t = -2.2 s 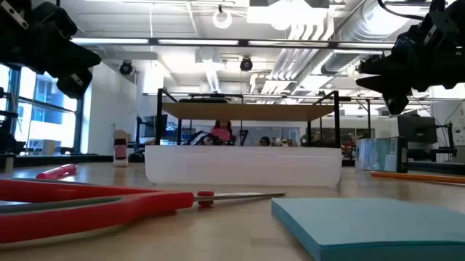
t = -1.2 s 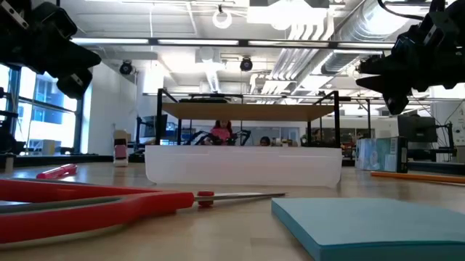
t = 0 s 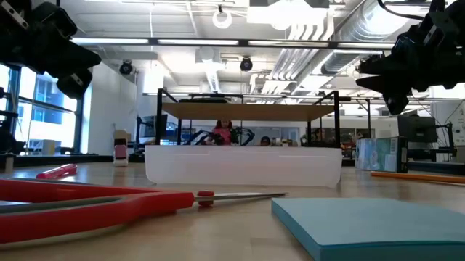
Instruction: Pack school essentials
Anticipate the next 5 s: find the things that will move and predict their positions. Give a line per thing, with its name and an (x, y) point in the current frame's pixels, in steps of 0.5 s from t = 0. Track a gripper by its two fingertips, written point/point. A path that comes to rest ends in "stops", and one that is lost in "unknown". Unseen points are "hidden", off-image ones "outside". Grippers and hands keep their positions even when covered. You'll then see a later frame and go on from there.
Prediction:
robot's left gripper: (97, 52)/(97, 52) (97, 52)/(97, 52) (99, 54)/(99, 53) (106, 55)/(105, 54) (115, 77)/(115, 65) (117, 84)/(119, 68) (121, 64)/(122, 46) (124, 46)/(130, 30) (109, 67)/(122, 54) (89, 109)/(109, 101) (70, 136)/(93, 133)

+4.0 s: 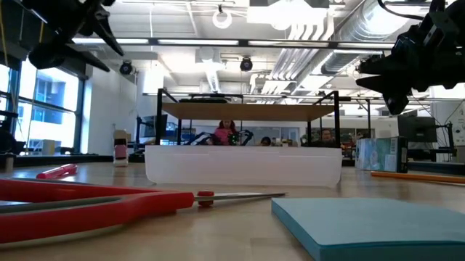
pink pen: (57, 172) (57, 172) (57, 172) (57, 172) (57, 172) (52, 172) (47, 172) (71, 166) (116, 157) (145, 136) (209, 78)
robot's left gripper: (109, 65)/(122, 51) (90, 107)/(110, 98) (70, 135)/(94, 132) (56, 153)/(82, 153) (47, 165)/(73, 167) (54, 168)/(68, 169) (61, 169)/(68, 169) (74, 163)/(82, 163) (138, 153)/(145, 151) (166, 128)/(171, 126) (229, 67)/(233, 62)

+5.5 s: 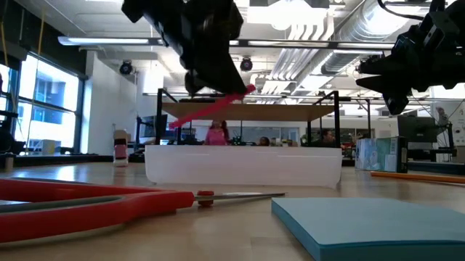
pink pen: (212, 107) (222, 126) (219, 131) (219, 133) hidden hidden hidden hidden hidden hidden hidden
robot's left gripper: (244, 90)/(246, 86) (253, 110)/(252, 109) (250, 118)/(249, 117) (250, 119)/(249, 119) (254, 116)/(253, 114) (266, 90)/(269, 84) (263, 29)/(265, 21) (243, 71)/(244, 68) (237, 75)/(237, 75) (214, 87)/(214, 87) (190, 71)/(190, 71)
robot's right gripper: (360, 73)/(356, 83) (360, 73)/(356, 83) (360, 73)/(356, 83) (360, 73)/(356, 83) (360, 73)/(356, 83) (360, 73)/(356, 83) (360, 73)/(356, 83) (360, 71)/(356, 83) (364, 50)/(360, 64) (405, 49)/(405, 63) (418, 60)/(424, 73)

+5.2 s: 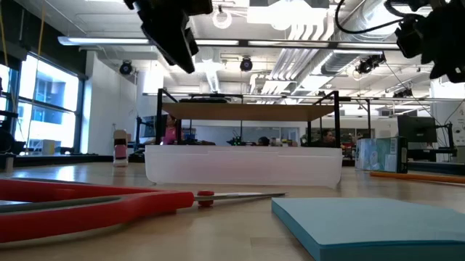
orange pencil: (424, 178) (424, 178) (424, 178) (424, 178) (424, 178) (415, 164) (406, 150) (383, 131) (310, 94) (237, 57) (240, 83)
robot's left gripper: (190, 62)/(190, 62) (176, 64)/(176, 64) (171, 78)/(171, 77) (174, 78)/(174, 78) (174, 78)/(174, 78) (172, 79)/(172, 79) (163, 83)/(163, 83) (158, 86)/(158, 86) (129, 102)/(126, 98) (94, 110)/(90, 108) (93, 110)/(90, 108)
robot's right gripper: (427, 65)/(436, 78) (464, 88)/outside outside outside outside outside outside (430, 133)/(432, 133) (310, 82)/(311, 83) (253, 75)/(254, 76) (281, 138)/(282, 139)

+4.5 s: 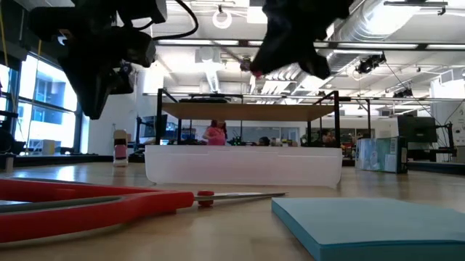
orange pencil: (237, 57) (240, 83) (243, 108) (246, 135) (250, 169) (251, 175) stops
robot's left gripper: (94, 110)/(90, 108) (93, 110)/(90, 108) (94, 110)/(90, 108) (94, 110)/(91, 108) (94, 110)/(91, 107) (93, 111)/(89, 107) (95, 109)/(94, 98) (164, 16)/outside outside outside outside
robot's right gripper: (253, 75)/(254, 76) (281, 138)/(282, 139) (303, 151)/(303, 152) (306, 152)/(307, 154) (304, 132)/(306, 140) (305, 83)/(310, 94) (324, 65)/(330, 74) (332, 51)/(338, 60) (294, 6)/(297, 22) (295, 11)/(299, 27) (296, 18)/(300, 32)

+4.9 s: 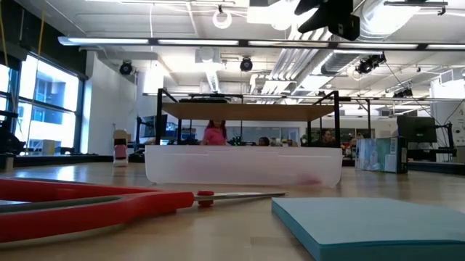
red-handled scissors: (109, 206) (109, 206) (109, 206) (109, 206) (109, 206) (108, 206) (107, 198) (107, 178) (108, 158) (131, 73) (215, 60)
robot's left gripper: outside (107, 8)/outside (85, 43)/outside (87, 95)/(64, 74) (62, 120)/(11, 105) (67, 153)/(20, 150) (63, 189)/(33, 202) (29, 213)/(16, 219) (47, 159)/(39, 160) (105, 74)/(101, 71) (189, 65)/(188, 63)
robot's right gripper: (296, 17)/(300, 31) (294, 30)/(298, 43) (292, 59)/(298, 69) (291, 62)/(298, 72) (292, 63)/(298, 73) (292, 64)/(299, 73) (294, 64)/(300, 74) (297, 66)/(304, 75) (303, 67)/(309, 77) (303, 47)/(308, 57) (306, 35)/(312, 46)

